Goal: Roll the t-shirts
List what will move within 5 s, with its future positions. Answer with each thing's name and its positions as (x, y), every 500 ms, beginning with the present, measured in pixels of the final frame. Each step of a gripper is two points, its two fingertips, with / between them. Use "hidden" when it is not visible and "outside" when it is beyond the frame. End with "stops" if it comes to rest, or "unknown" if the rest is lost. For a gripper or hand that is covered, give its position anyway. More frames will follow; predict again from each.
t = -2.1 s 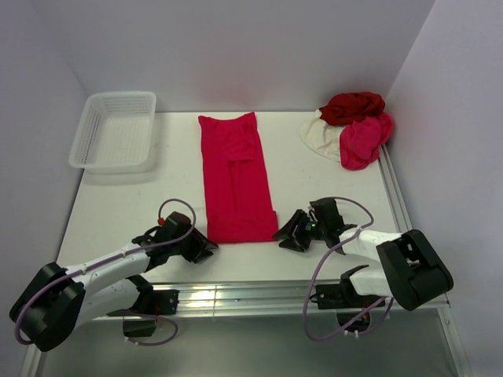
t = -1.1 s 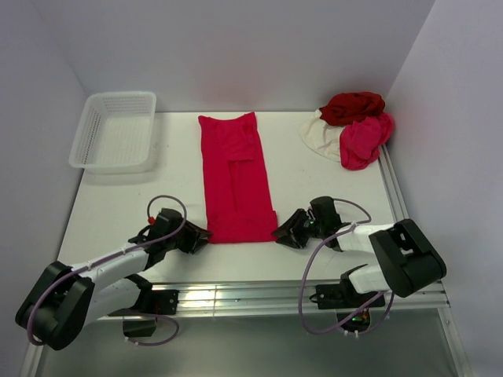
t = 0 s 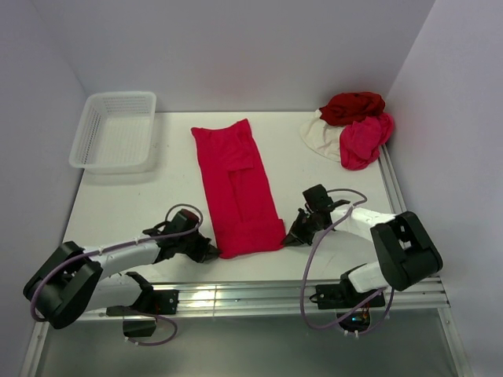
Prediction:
robot's left gripper: (221, 253)/(221, 253) (215, 265)/(215, 265) (212, 254)/(212, 254) (208, 241)/(208, 241) (205, 227)/(205, 227) (205, 228)/(206, 225) (196, 204)/(202, 193) (228, 222)/(228, 222) (229, 220)/(229, 220) (218, 213)/(218, 213) (213, 210)/(218, 206)
robot's right gripper: (282, 244)/(282, 244) (286, 240)/(286, 240) (284, 229)/(284, 229) (279, 216)/(279, 216) (275, 209)/(275, 209) (271, 203)/(274, 205) (273, 190)/(273, 190) (257, 207)/(257, 207) (248, 209)/(248, 209) (254, 204)/(254, 204) (261, 192)/(273, 201)

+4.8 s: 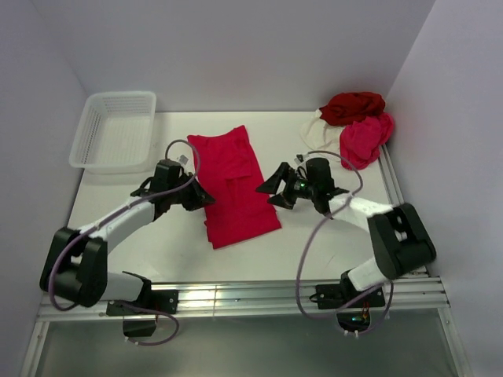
robot's left gripper: (215, 201)/(215, 201) (219, 238)/(224, 234) (231, 231)/(233, 230) (237, 230)/(238, 229) (235, 234)/(235, 233) (227, 235)/(230, 231) (217, 232)/(228, 222) (205, 244)/(217, 234) (197, 255)/(210, 243) (200, 255)/(210, 245) (209, 248)/(213, 244)
robot's right gripper: (257, 189)/(267, 200) (272, 217)/(276, 219) (255, 218)/(255, 218) (240, 228)/(240, 228) (259, 224)/(259, 224) (283, 216)/(283, 216) (272, 229)/(281, 235) (268, 226)/(276, 231) (268, 228)/(268, 228) (273, 228)/(273, 228) (274, 228)/(274, 228)

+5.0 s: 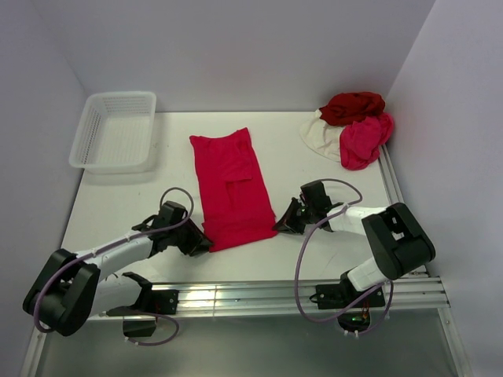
folded crimson t-shirt: (232, 191) (238, 194) (243, 198) (245, 198) (245, 193) (245, 188) (245, 184) (245, 182) stops
robot's left gripper: (209, 248)/(213, 244) (218, 247)/(218, 247) (218, 254)/(218, 254) (217, 245)/(217, 245) (223, 233)/(223, 233) (222, 224)/(222, 224) (219, 209)/(219, 209) (218, 205)/(218, 205) (218, 201)/(218, 201) (212, 199)/(221, 183) (231, 187)/(240, 176)
robot's right gripper: (274, 228)/(274, 228) (277, 232)/(277, 232) (282, 242)/(282, 242) (283, 238)/(283, 238) (284, 232)/(284, 232) (282, 215)/(282, 215) (281, 205)/(281, 205) (279, 196)/(279, 196) (277, 190)/(277, 190) (277, 175)/(283, 185) (271, 183)/(271, 183)

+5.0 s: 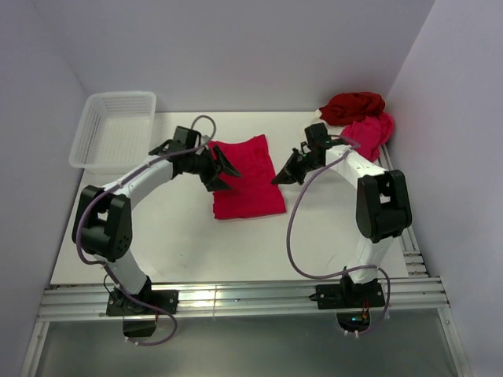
folded crimson t-shirt: (245, 179) (245, 180) (245, 180) (245, 180) (247, 180) (251, 180) (251, 180) (251, 180) (252, 180) (253, 179) (254, 189)
robot's left gripper: (231, 187)/(240, 176) (234, 214)/(243, 204) (231, 209)/(242, 199) (234, 216)/(246, 208) (226, 227)/(238, 220) (220, 218)/(233, 211) (227, 213)/(243, 208) (231, 219)/(250, 214) (232, 232)/(249, 223) (233, 225)/(242, 221) (187, 215)/(202, 207)
robot's right gripper: (271, 183)/(271, 183) (263, 204)/(263, 204) (266, 200)/(266, 200) (258, 211)/(258, 211) (275, 213)/(275, 213) (278, 203)/(288, 210) (279, 213)/(287, 224) (281, 196)/(290, 207) (292, 202)/(300, 211) (292, 207)/(292, 207) (243, 239)/(250, 242)

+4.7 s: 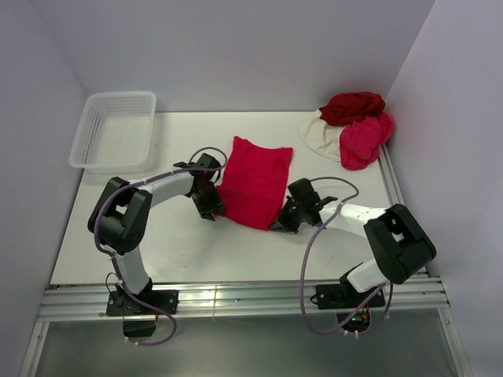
folded crimson t-shirt: (254, 185) (255, 193) (256, 202) (257, 202) (257, 202) (258, 204) (259, 209) stops
robot's left gripper: (213, 219)/(221, 215) (182, 208)/(198, 199) (212, 230)/(225, 218) (215, 230)/(226, 219) (220, 225)/(228, 217) (222, 215)/(224, 214) (215, 214)/(216, 213) (204, 218)/(222, 207) (163, 212)/(174, 196) (148, 217)/(159, 199) (147, 219)/(158, 200)
robot's right gripper: (270, 228)/(270, 228) (239, 234)/(247, 237) (249, 211)/(250, 211) (251, 215)/(251, 215) (250, 217)/(250, 217) (246, 223)/(246, 223) (238, 223)/(242, 223) (235, 211)/(249, 211) (210, 208)/(228, 205) (203, 224)/(220, 217) (213, 225)/(226, 218)

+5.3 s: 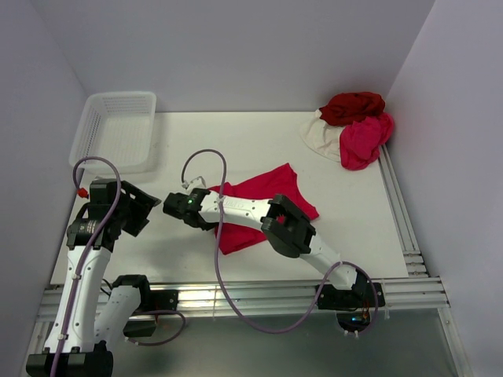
folded crimson t-shirt: (260, 209) (263, 207) (266, 205) (266, 204) (266, 204) (267, 205) stops
robot's left gripper: (147, 219)/(158, 200) (148, 218)/(159, 200) (154, 221)/(165, 203) (157, 219)/(169, 201) (170, 217)/(183, 201) (183, 214)/(197, 199) (209, 199)/(224, 187) (227, 191)/(242, 180) (228, 189)/(243, 178) (235, 194)/(250, 184) (241, 194)/(255, 184)
robot's right gripper: (220, 221)/(222, 220) (226, 218)/(227, 217) (230, 211)/(231, 211) (228, 209)/(229, 209) (234, 203)/(235, 203) (243, 202)/(244, 203) (255, 203)/(256, 203) (255, 202)/(262, 205) (256, 198)/(272, 204) (253, 219)/(270, 222) (258, 229)/(264, 230)

